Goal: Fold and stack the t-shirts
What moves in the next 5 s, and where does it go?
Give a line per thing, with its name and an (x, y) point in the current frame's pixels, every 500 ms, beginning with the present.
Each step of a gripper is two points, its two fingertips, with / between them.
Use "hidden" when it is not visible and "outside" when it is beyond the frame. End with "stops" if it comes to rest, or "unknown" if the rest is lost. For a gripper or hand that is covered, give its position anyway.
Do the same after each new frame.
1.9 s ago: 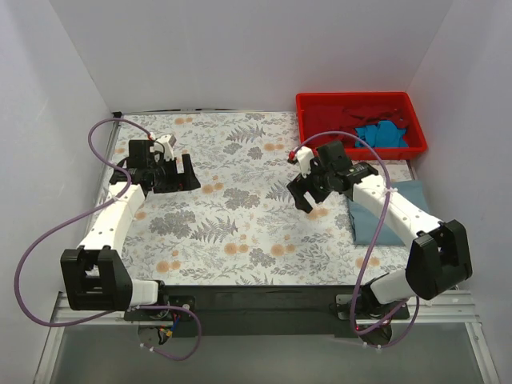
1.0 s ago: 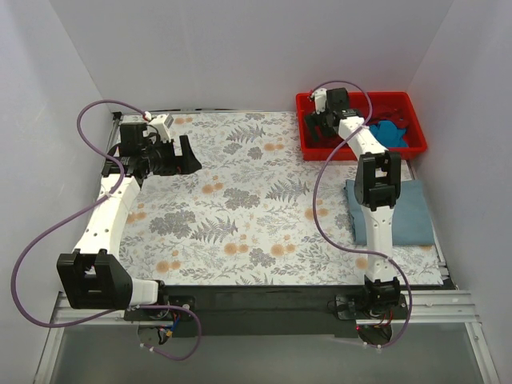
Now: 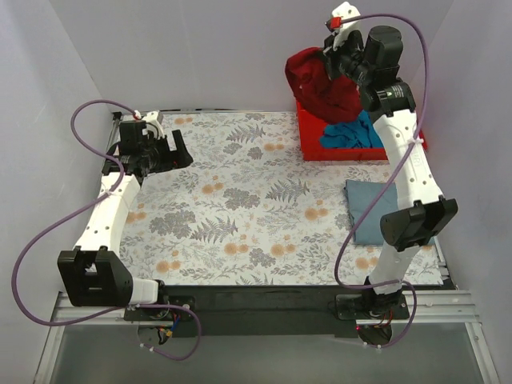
dark red t-shirt: (326, 86) (246, 126) (241, 184) (244, 194) (244, 194) (243, 193) (236, 207) (238, 207) (236, 208) (235, 209) (232, 204)
robot's left gripper: (178, 169)/(193, 149) (165, 162)/(179, 142) (168, 171)/(185, 153) (195, 231)/(214, 228) (204, 233)/(210, 233) (192, 212)/(192, 212) (174, 192)/(174, 192) (173, 167)/(173, 167) (173, 187)/(182, 182) (182, 212)/(191, 206) (190, 225)/(198, 221)
robot's right gripper: (319, 49)/(319, 49) (262, 46)/(262, 46) (278, 139)/(294, 128) (299, 192)/(316, 174) (287, 218)/(297, 199) (293, 204)/(293, 204) (299, 182)/(299, 182) (316, 176)/(316, 176) (292, 214)/(298, 199) (276, 256)/(279, 238) (270, 217)/(270, 217)

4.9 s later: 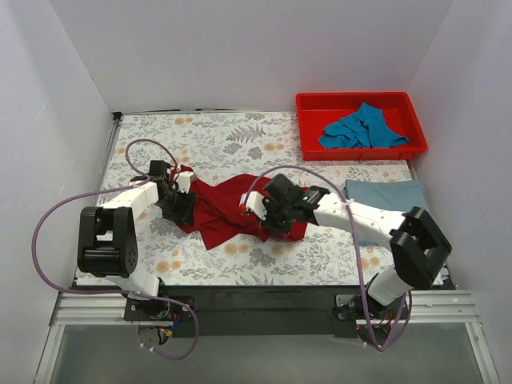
dark red t-shirt: (234, 207) (228, 196) (216, 191) (215, 213) (214, 227) (214, 227) (214, 227) (214, 227) (214, 227) (214, 227) (209, 218)
robot's left gripper: (190, 226)/(199, 221) (162, 206)/(163, 206) (146, 205)/(146, 205) (132, 231)/(132, 231) (144, 217)/(145, 216) (160, 201)/(163, 200) (164, 196)/(167, 195) (168, 191)/(172, 189) (198, 206)/(205, 205) (190, 204)/(198, 203) (182, 184)/(182, 184)
robot's right gripper: (270, 229)/(270, 229) (287, 150)/(287, 150) (293, 155)/(293, 155) (303, 187)/(303, 187) (307, 211)/(313, 204) (320, 232)/(325, 223) (316, 245)/(320, 236) (314, 241)/(314, 241) (316, 238)/(316, 238) (316, 238)/(316, 238) (311, 215)/(311, 215)

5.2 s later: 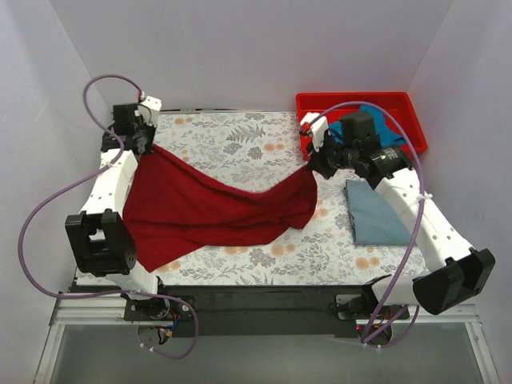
dark red t-shirt: (205, 210) (206, 158) (199, 143) (201, 181) (218, 221) (215, 202) (214, 203) (213, 213) stops
robot's left gripper: (153, 146)/(153, 146) (93, 93)/(93, 93) outside outside (113, 136)/(113, 136) (139, 148)/(139, 148) (137, 145)/(137, 145) (137, 162)/(137, 162) (139, 181)/(139, 181) (138, 188)/(138, 188) (137, 189)/(137, 189)
robot's right gripper: (308, 163)/(308, 163) (333, 91)/(333, 91) (401, 63)/(401, 63) (407, 32)/(407, 32) (303, 99)/(303, 99) (285, 98)/(285, 98) (288, 115)/(288, 115) (291, 143)/(291, 143) (294, 177)/(294, 177) (293, 178)/(293, 178) (287, 192)/(287, 192)

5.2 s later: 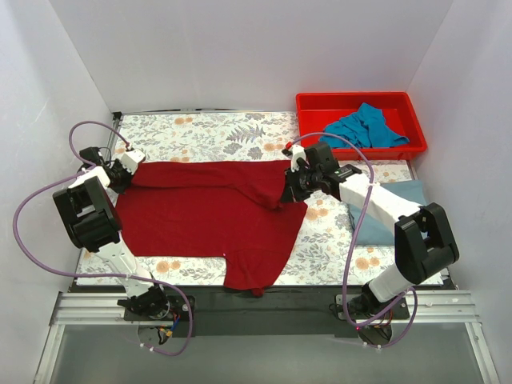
robot's left gripper: (137, 189)/(137, 189) (135, 188)/(140, 188) (217, 191)/(224, 197) (256, 205)/(261, 212) (269, 204)/(273, 210) (271, 197)/(277, 202) (270, 196)/(270, 196) (259, 204)/(259, 204) (252, 206)/(252, 206) (244, 212)/(247, 218) (198, 180)/(205, 179)
robot's right gripper: (281, 198)/(281, 198) (281, 198)/(281, 198) (283, 188)/(283, 188) (291, 178)/(291, 178) (294, 175)/(294, 175) (294, 175)/(294, 175) (293, 176)/(293, 176) (287, 184)/(287, 184) (287, 203)/(287, 203) (281, 213)/(285, 211) (271, 181)/(282, 173)

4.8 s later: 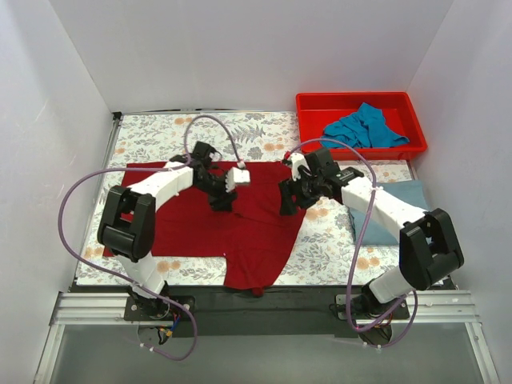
robot's left gripper: (231, 210)/(236, 215) (162, 163)/(168, 160) (133, 172)/(140, 167) (132, 170)/(138, 165) (136, 170)/(140, 166) (133, 171)/(139, 165) (136, 167)/(139, 164) (137, 163)/(137, 163) (134, 155)/(134, 155) (132, 159)/(135, 156) (132, 164)/(135, 162)
robot's right gripper: (280, 212)/(295, 203) (273, 182)/(283, 174) (280, 191)/(289, 182) (281, 191)/(290, 182) (282, 192)/(290, 183) (282, 192)/(290, 183) stops

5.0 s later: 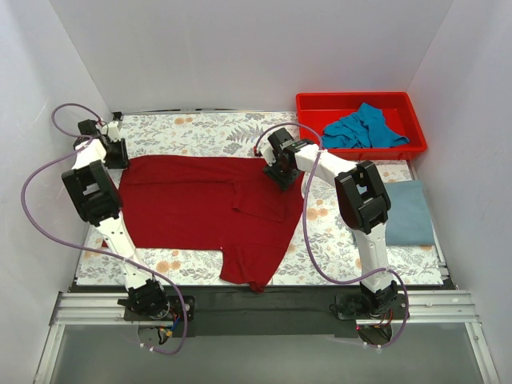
robot's left gripper: (133, 166)/(136, 163) (128, 161)/(133, 155) (131, 166)/(136, 161) (134, 169)/(138, 163) (134, 164)/(137, 160) (134, 167)/(138, 161) (135, 165)/(138, 162) (136, 163)/(136, 163) (131, 157)/(131, 157) (132, 169)/(139, 163) (142, 171)/(149, 164)
robot's right gripper: (283, 188)/(291, 179) (283, 187)/(292, 178) (284, 193)/(292, 183) (286, 200)/(294, 190) (286, 200)/(295, 190) (287, 200)/(295, 190) (287, 200)/(295, 190) (287, 201)/(297, 189) (289, 202)/(299, 190) (291, 191)/(300, 180) (280, 171)/(286, 163)

